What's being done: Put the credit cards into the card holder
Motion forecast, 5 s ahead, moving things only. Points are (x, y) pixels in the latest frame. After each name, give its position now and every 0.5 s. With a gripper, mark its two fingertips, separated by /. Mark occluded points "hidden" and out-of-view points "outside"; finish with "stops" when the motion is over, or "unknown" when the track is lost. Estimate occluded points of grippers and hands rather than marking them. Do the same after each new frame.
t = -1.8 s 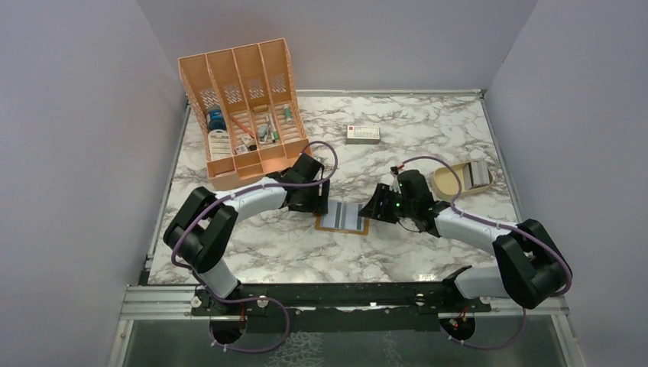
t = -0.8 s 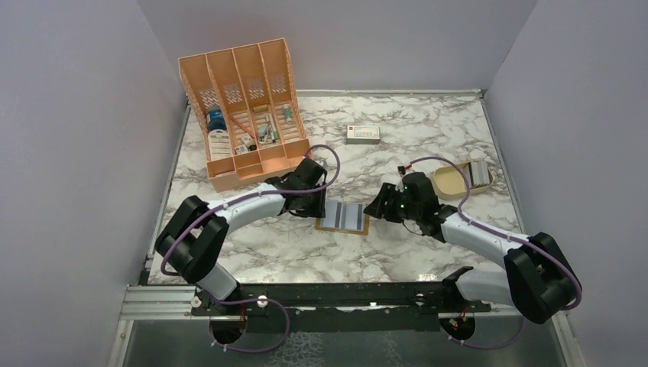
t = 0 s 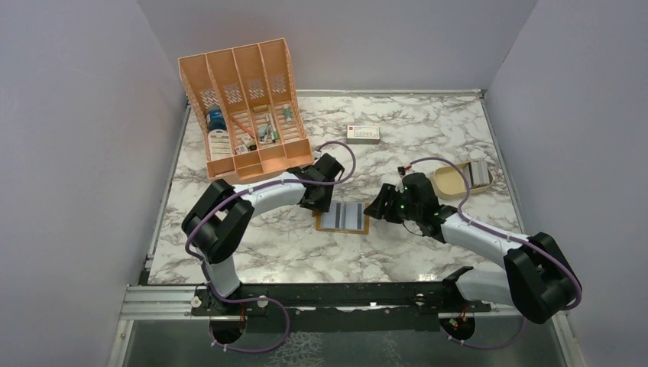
robot's left gripper: (313, 207)/(323, 209) (314, 210)/(316, 211) (315, 215)/(316, 215) (321, 214)/(321, 214) (324, 214)/(325, 214) stops
robot's right gripper: (365, 211)/(376, 214) (362, 215)/(372, 217) (359, 217)/(369, 220) (353, 215)/(361, 218) (364, 210)/(374, 212) (367, 219)/(379, 222) (365, 217)/(377, 220) (355, 214)/(364, 217) (365, 215)/(376, 218) (366, 222)/(378, 225) (363, 223)/(374, 226)

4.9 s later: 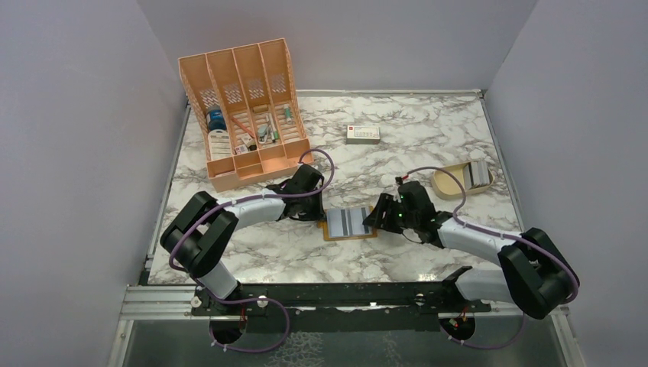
robot's left gripper: (325, 218)/(325, 218) (328, 219)/(328, 219) (328, 220)/(328, 220) (328, 220)/(328, 220) (327, 220)/(327, 220) (327, 220)/(328, 220) (333, 203)/(341, 202) (341, 225)/(341, 225) (342, 223)/(342, 223) (341, 223)/(341, 223) (335, 222)/(335, 222)
robot's right gripper: (364, 222)/(375, 225) (353, 216)/(361, 220) (361, 213)/(372, 216) (364, 220)/(385, 228) (360, 219)/(376, 226) (353, 212)/(365, 219) (364, 214)/(380, 220) (364, 222)/(383, 228) (359, 218)/(376, 225) (352, 218)/(363, 226) (350, 204)/(363, 206)

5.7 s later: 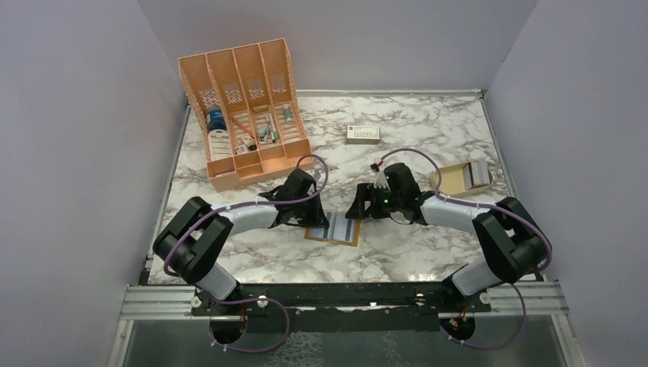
robot's left gripper: (327, 224)/(327, 224) (328, 224)/(328, 224) (328, 224)/(328, 224) (304, 210)/(313, 208) (295, 221)/(309, 219) (303, 219)/(304, 219) (312, 200)/(313, 200) (315, 201)/(315, 201) (315, 200)/(316, 200) (311, 197)/(311, 197) (307, 196)/(308, 196)
robot's right gripper: (346, 216)/(363, 215) (339, 216)/(354, 217) (335, 217)/(344, 221) (343, 213)/(358, 216) (342, 212)/(358, 213) (340, 216)/(355, 209) (337, 204)/(342, 191) (333, 211)/(332, 198) (330, 213)/(329, 199) (327, 217)/(324, 204) (329, 219)/(327, 212)

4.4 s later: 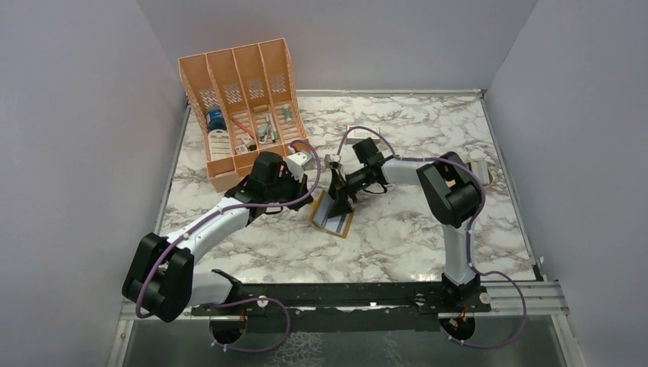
orange card holder: (331, 214) (326, 220) (319, 224) (310, 228) (305, 230) (302, 229) (304, 227) (313, 220) (316, 215) (322, 216) (329, 217)
robot's left gripper: (312, 198)/(312, 198) (308, 196)/(308, 196) (302, 197)/(302, 198) (293, 199)/(294, 199) (291, 201)/(292, 201) (291, 204)/(291, 203) (295, 209)/(296, 209) (299, 209)/(299, 209) (299, 214)/(299, 213) (306, 215)/(306, 215) (318, 217)/(318, 217)
robot's right gripper: (328, 217)/(325, 203) (329, 219)/(327, 211) (327, 221)/(328, 219) (326, 230)/(328, 231) (324, 234)/(326, 236) (319, 227)/(321, 231) (314, 214)/(316, 218) (317, 192)/(323, 194) (326, 216)/(332, 219) (321, 215)/(330, 217) (330, 212)/(337, 213)

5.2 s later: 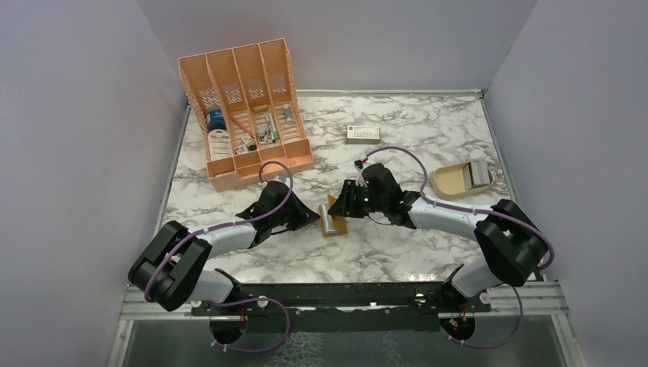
robot's left gripper: (318, 216)/(319, 216) (319, 216)/(322, 213) (323, 211)/(326, 209) (309, 196)/(318, 195) (317, 211)/(325, 213) (319, 213)/(328, 215) (315, 213)/(324, 215) (318, 216)/(323, 217) (326, 216)/(326, 216) (317, 204)/(322, 204) (312, 215)/(312, 215)

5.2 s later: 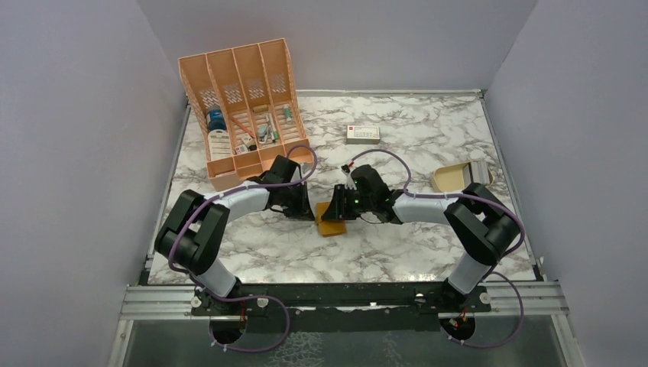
robot's left gripper: (314, 218)/(314, 218) (316, 215)/(316, 215) (315, 215)/(315, 215) (317, 216)/(317, 216) (318, 216)/(318, 216) (318, 216)/(318, 216) (318, 216)/(318, 216) (317, 216)/(317, 216) (317, 216)/(317, 216) (318, 199)/(321, 199) (324, 202)/(326, 202)

